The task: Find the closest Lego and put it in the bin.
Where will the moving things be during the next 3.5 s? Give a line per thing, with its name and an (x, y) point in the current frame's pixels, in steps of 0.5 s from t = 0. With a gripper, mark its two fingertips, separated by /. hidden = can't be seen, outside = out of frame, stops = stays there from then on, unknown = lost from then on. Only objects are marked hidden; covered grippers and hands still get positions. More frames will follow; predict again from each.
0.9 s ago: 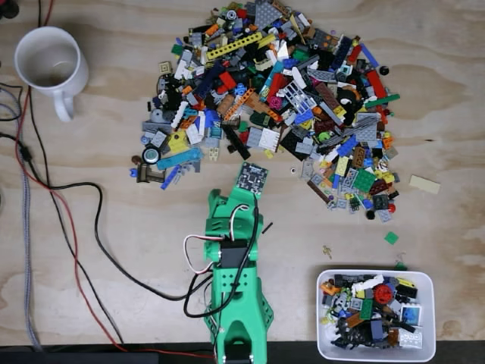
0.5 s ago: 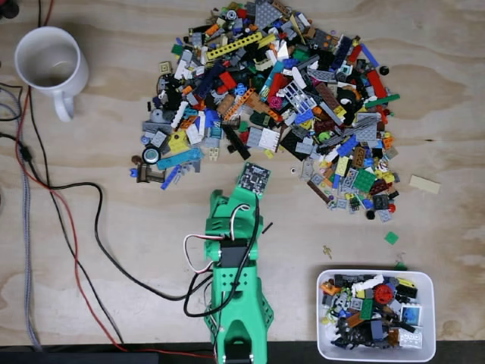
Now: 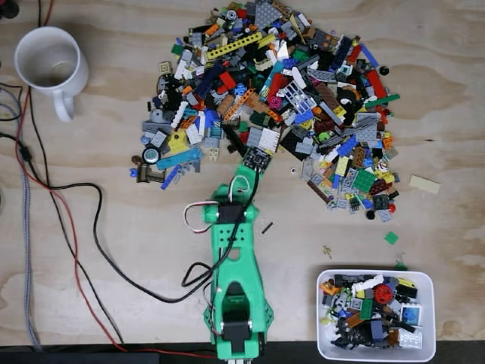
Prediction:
gripper: (240, 215)/(228, 206) (249, 198)/(239, 189) (252, 193)/(249, 190) (252, 186)/(249, 183) (318, 211)/(316, 207) (349, 299)/(349, 294) (365, 285)/(364, 265) (272, 196)/(257, 184)

